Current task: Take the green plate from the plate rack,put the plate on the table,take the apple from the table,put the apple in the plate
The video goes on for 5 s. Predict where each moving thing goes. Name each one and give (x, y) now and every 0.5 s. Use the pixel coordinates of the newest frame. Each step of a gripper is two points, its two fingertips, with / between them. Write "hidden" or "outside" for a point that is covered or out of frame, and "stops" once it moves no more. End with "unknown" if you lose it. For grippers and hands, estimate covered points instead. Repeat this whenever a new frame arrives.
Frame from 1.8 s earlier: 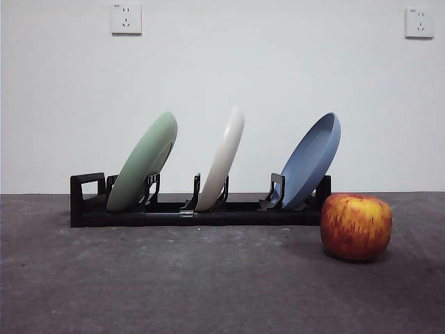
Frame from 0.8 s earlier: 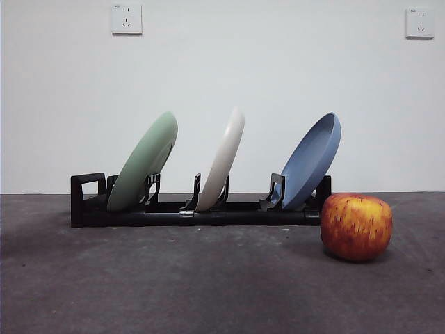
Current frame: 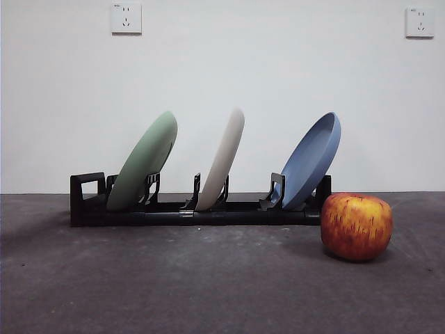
green plate: (142, 161) (142, 161) (142, 161) (143, 161) (149, 117) (154, 56) hidden (117, 107) (184, 213) (196, 243) (199, 247)
left gripper: outside (119, 71)/(160, 43) (142, 105)/(180, 88) (153, 128)/(181, 120) (173, 78)/(179, 81) (178, 17)/(185, 20) outside (156, 79)/(162, 85) (231, 206)/(237, 214) (233, 246)/(256, 264) (227, 243)/(270, 270)
right gripper: outside (387, 2)/(391, 6) (388, 3)/(393, 6) (390, 4)/(394, 7) (392, 4)/(397, 8) (395, 5)/(399, 8) (401, 7)/(405, 10) (406, 8)/(410, 12) (407, 9)/(411, 13) (407, 9)/(411, 13) (394, 5)/(415, 14)

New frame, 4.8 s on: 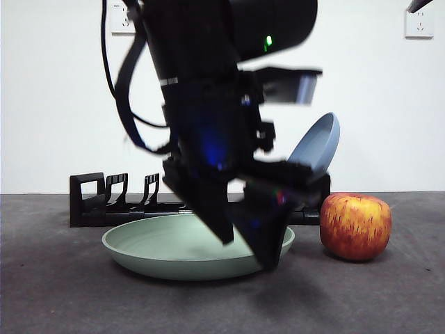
red-yellow apple: (356, 227) (356, 227) (356, 227) (356, 227) (356, 227) (362, 225) (222, 105) (203, 166) (205, 209) (206, 220) (206, 220)
right gripper: (407, 9)/(411, 13) (377, 1)/(421, 16) (365, 153)/(443, 144) (337, 169)/(410, 182) (322, 197)/(395, 210) (331, 203)/(388, 205) (203, 75)/(257, 98) (178, 148)/(232, 148) (177, 192)/(233, 188) (177, 204)/(233, 198) (178, 204)/(233, 198)

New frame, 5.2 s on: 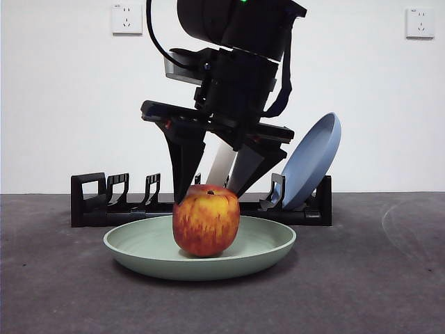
right gripper: (178, 205)/(234, 198) (178, 206)/(234, 200) (176, 205)/(233, 200) (174, 205)/(235, 201) (171, 205)/(241, 204) (194, 101)/(263, 115) outside outside (414, 4)/(425, 7) stops

